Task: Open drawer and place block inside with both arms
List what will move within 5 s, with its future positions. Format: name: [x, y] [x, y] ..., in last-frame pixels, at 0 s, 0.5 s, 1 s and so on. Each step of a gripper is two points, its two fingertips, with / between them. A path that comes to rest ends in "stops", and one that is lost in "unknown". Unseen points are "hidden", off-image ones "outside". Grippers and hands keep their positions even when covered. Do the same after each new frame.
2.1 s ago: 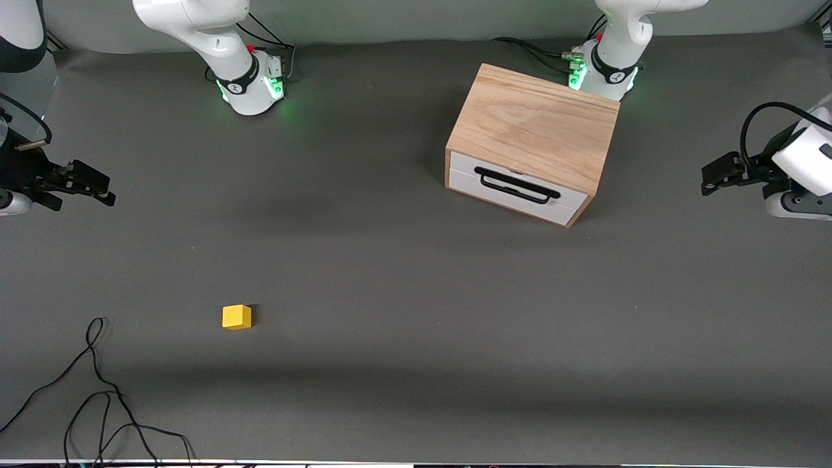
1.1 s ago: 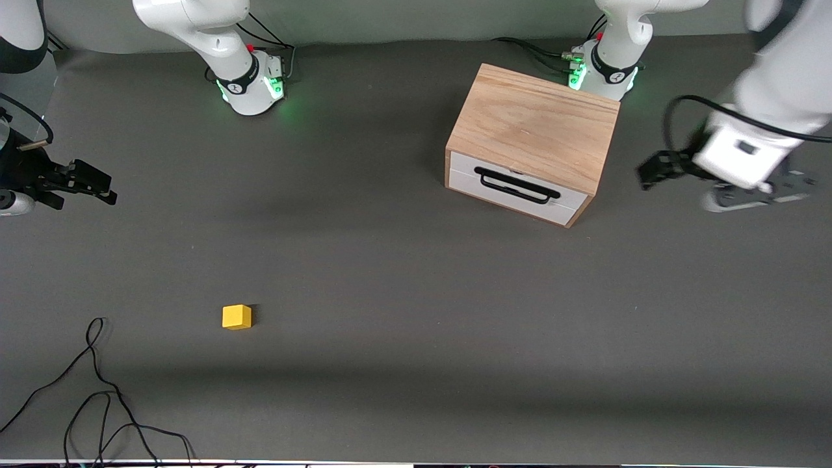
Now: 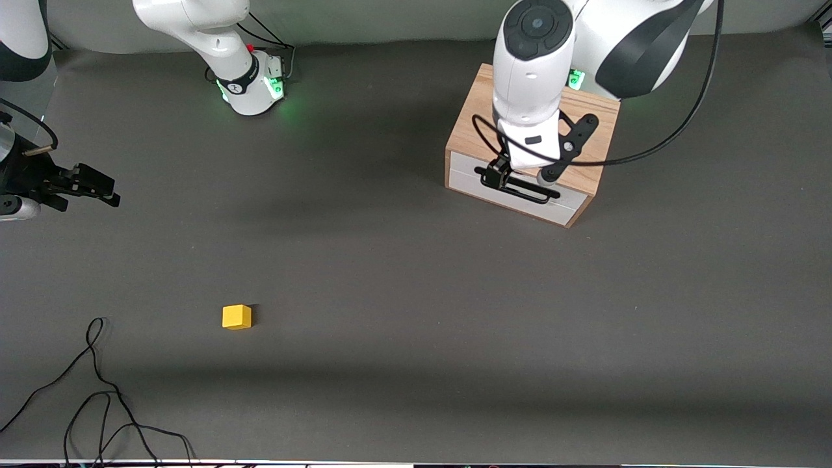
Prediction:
white-fronted wooden drawer: [529, 159] [529, 159] [529, 159] [529, 159] [529, 159] [529, 159] [526, 165] [523, 173] [519, 182] [516, 189] [514, 195]
robot's left gripper: [502, 182]/[530, 146] [498, 204]/[521, 167] [503, 218]/[522, 183] [504, 219]/[521, 185] [500, 223]/[516, 190] [500, 224]/[515, 191] [497, 227]/[513, 194] [493, 241]/[508, 207] [490, 254]/[504, 220] [489, 262]/[502, 227] [485, 273]/[497, 238]
robot's right gripper: [69, 207]/[116, 203] [72, 210]/[119, 207] [78, 222]/[125, 218] [82, 228]/[129, 225] [93, 240]/[138, 237] [108, 258]/[151, 254] [127, 274]/[169, 270] [143, 286]/[184, 281] [161, 297]/[201, 291] [171, 298]/[209, 293] [174, 300]/[212, 295]

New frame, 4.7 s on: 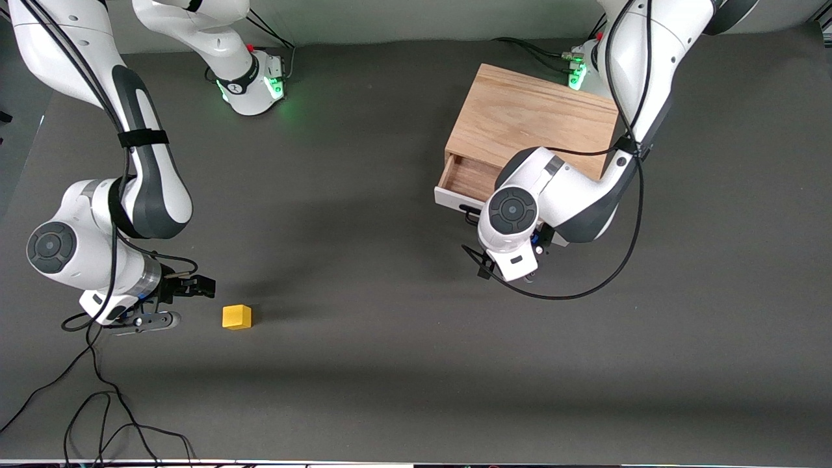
yellow block: [237, 316] [237, 316] [237, 316] [237, 316] [237, 316] [232, 320] [224, 323] [240, 313] [286, 290] [368, 248] [432, 215]
white-fronted wooden drawer: [515, 192] [512, 198] [510, 204] [507, 210] [503, 216] stops
robot's left gripper: [487, 266]/[500, 231] [483, 277]/[496, 243] [482, 282]/[495, 247] [480, 285]/[494, 251] [473, 295]/[486, 262] [472, 305]/[486, 270] [527, 290]/[546, 251] [635, 245]/[671, 212] [717, 200]/[768, 187] [728, 183]/[786, 186] [722, 178]/[778, 181]
robot's right gripper: [172, 299]/[211, 294] [178, 303]/[216, 298] [197, 309]/[234, 304] [209, 316]/[244, 312] [217, 318]/[246, 316] [220, 324]/[240, 322] [211, 325]/[232, 322] [215, 318]/[237, 315] [269, 292]/[294, 293] [355, 238]/[380, 245] [431, 209]/[455, 215]

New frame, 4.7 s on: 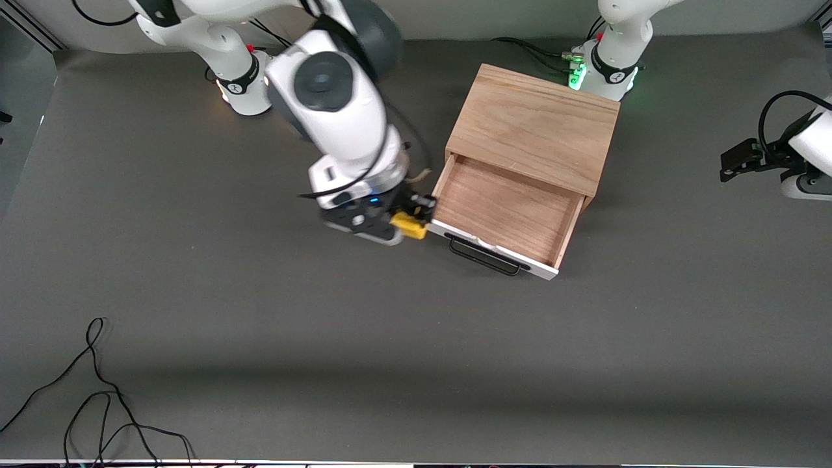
yellow block: [411, 224] [452, 208] [475, 201] [476, 205] stops
robot's left gripper: [724, 177]/[781, 180] [715, 180]/[770, 182] [705, 183]/[761, 187] [705, 192]/[760, 197] [706, 194]/[762, 198] [706, 190]/[761, 194] [709, 186]/[765, 190] [706, 186]/[762, 189] [706, 189]/[762, 192] [700, 189]/[754, 193] [699, 188]/[753, 192]
robot's right gripper: [398, 216]/[423, 223] [447, 207]/[470, 213] [464, 197]/[486, 202] [465, 200]/[486, 206] [465, 200]/[487, 206] [459, 200]/[496, 210] [390, 224]/[433, 235] [214, 269]/[255, 279] [97, 245]/[138, 257] [91, 238]/[135, 241] [103, 214]/[149, 215]

